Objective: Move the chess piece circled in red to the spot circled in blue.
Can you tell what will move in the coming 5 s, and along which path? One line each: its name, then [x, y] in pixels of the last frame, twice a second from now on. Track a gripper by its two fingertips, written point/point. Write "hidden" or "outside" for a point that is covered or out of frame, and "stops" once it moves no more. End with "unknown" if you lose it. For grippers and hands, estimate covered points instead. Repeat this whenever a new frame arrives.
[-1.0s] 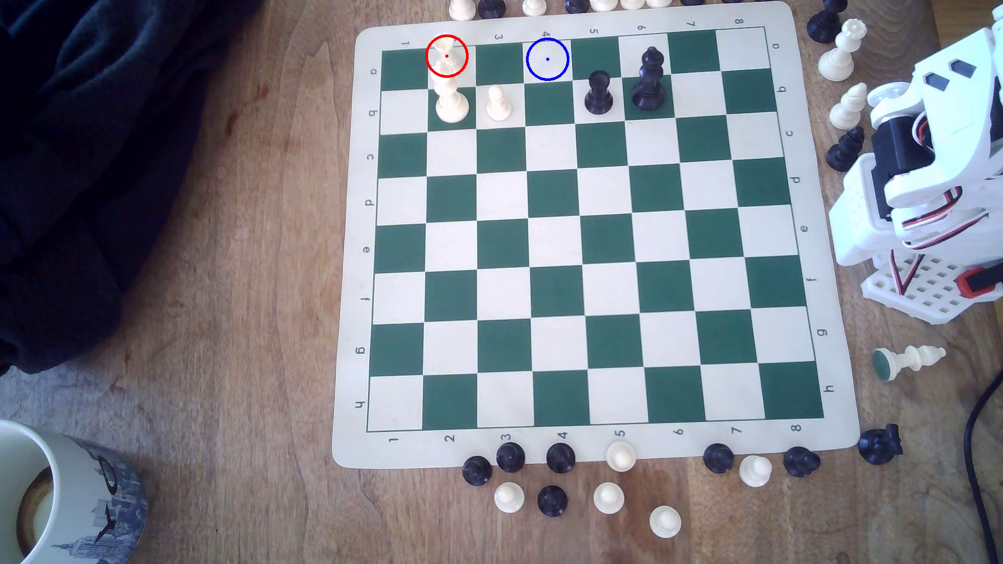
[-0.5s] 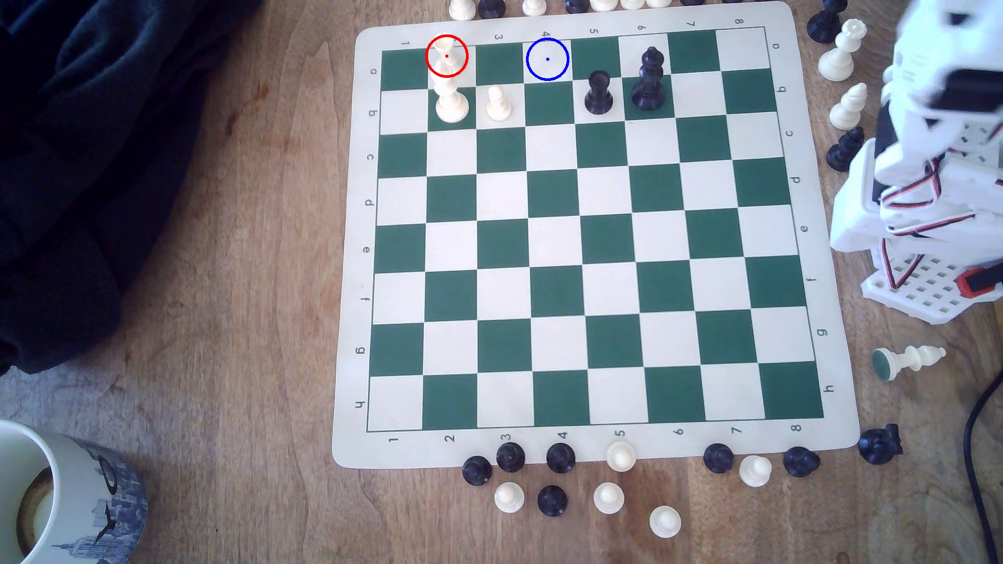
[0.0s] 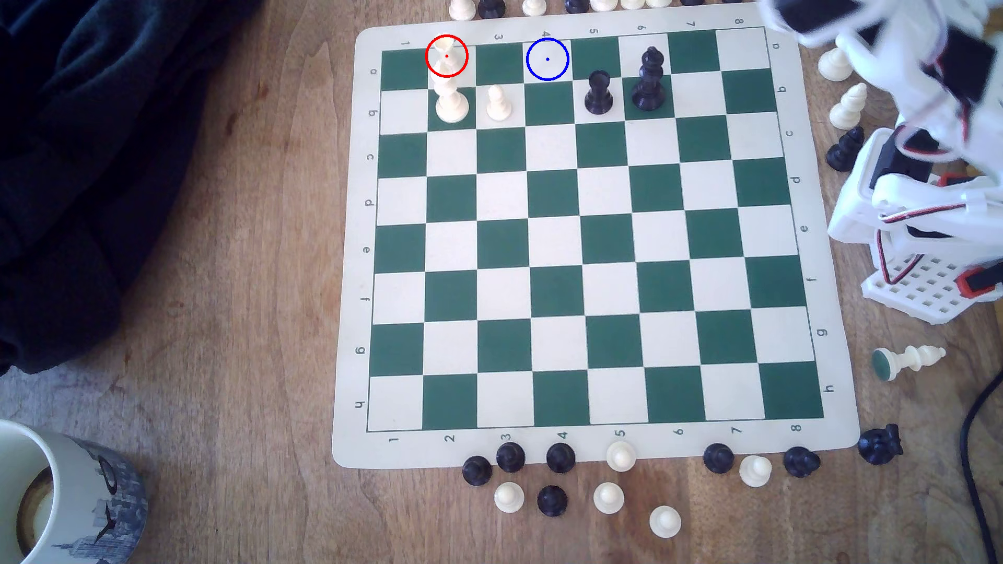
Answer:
gripper: outside outside outside [429, 20]/[431, 19] [432, 50]/[437, 47] [440, 55]/[453, 47] [441, 61]/[456, 50] [440, 64]/[456, 52] [436, 60]/[450, 51] [439, 66]/[452, 57] [438, 67]/[447, 61]

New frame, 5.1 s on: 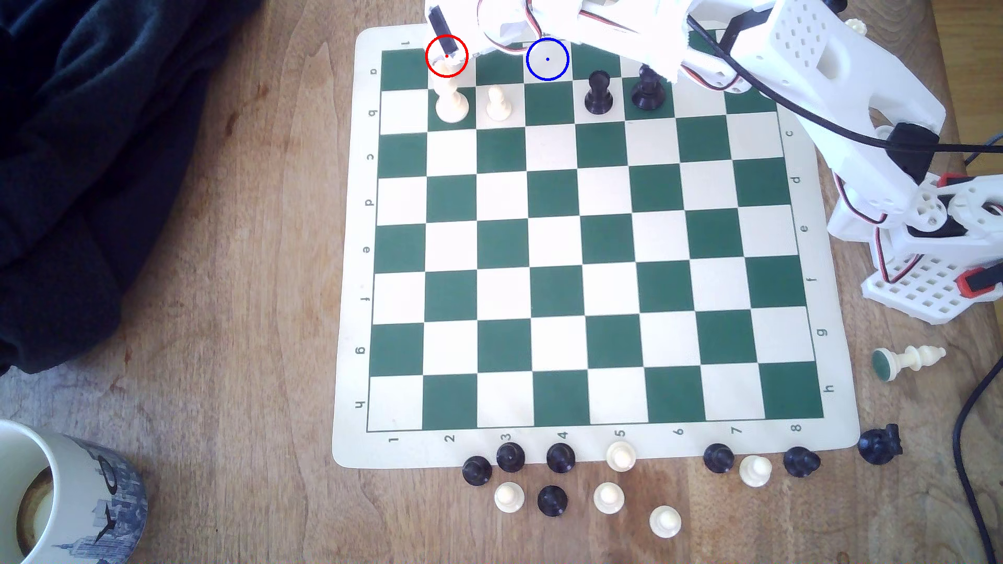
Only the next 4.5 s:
white rook: [447, 58] [445, 52] [480, 51] [516, 51] [544, 51] [548, 55] stops
gripper: [438, 68]/[445, 63] [431, 58]/[438, 53] [449, 23]/[456, 17] [517, 54]/[524, 48] [524, 51]/[530, 44] [533, 55]/[538, 48] [538, 66]/[543, 59] [538, 67]/[554, 49] [559, 65]/[576, 41] [562, 78]/[565, 70]

